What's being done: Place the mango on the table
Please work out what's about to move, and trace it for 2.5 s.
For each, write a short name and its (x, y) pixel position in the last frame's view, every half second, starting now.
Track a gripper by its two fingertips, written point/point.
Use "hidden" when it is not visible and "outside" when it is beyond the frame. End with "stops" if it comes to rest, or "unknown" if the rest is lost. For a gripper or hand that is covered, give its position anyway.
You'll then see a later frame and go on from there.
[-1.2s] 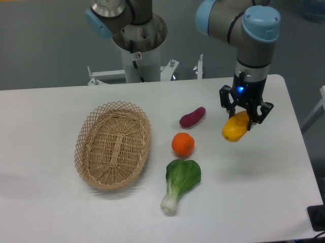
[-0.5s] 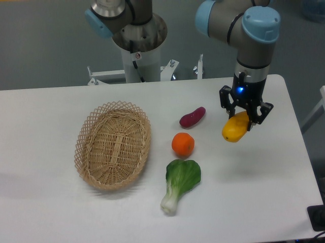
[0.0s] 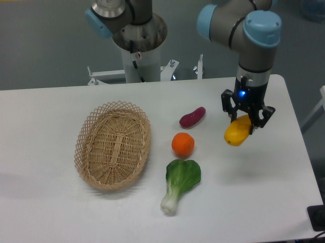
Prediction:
yellow mango: (238, 130) (242, 151) (235, 170) (226, 175) (224, 179) (225, 180)
gripper: (248, 129)/(235, 123) (255, 149)/(242, 144) (246, 171)/(233, 166) (234, 176)/(222, 170) (235, 176)/(220, 169) (245, 177)/(219, 165)

